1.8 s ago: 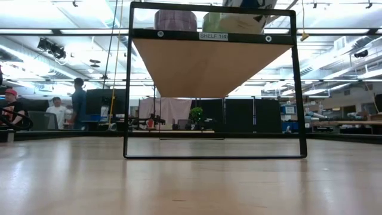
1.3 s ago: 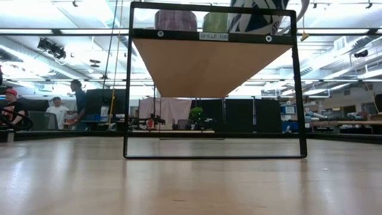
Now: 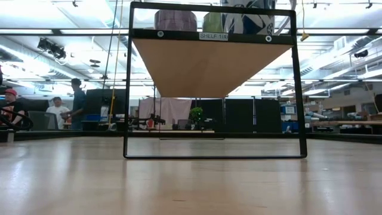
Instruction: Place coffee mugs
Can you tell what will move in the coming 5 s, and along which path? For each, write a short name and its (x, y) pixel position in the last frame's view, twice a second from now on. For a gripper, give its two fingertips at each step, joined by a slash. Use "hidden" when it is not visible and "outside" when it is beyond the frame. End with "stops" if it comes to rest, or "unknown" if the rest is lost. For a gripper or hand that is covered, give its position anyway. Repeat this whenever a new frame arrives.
pink mug: hidden hidden hidden hidden hidden hidden hidden (44, 15) (77, 14) (118, 12) (159, 10)

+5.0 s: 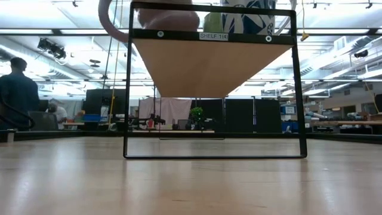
pink mug: (159, 10) (165, 11) (171, 11) (176, 12) stops
robot's left gripper: outside outside outside outside outside outside outside outside outside (93, 7)/outside (102, 36)/(101, 27)
robot's right gripper: outside outside outside outside outside outside outside outside outside (296, 10)/(295, 13) (296, 26)/(295, 27)

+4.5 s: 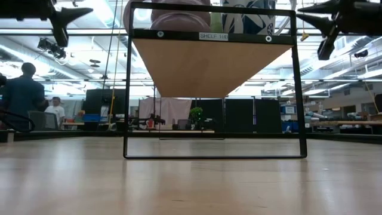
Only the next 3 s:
robot's left gripper: (93, 7)/outside (102, 36)/(101, 27) (101, 68)/(101, 62) stops
robot's right gripper: (296, 10)/(295, 13) (296, 26)/(295, 27) (295, 29)/(295, 30) stops

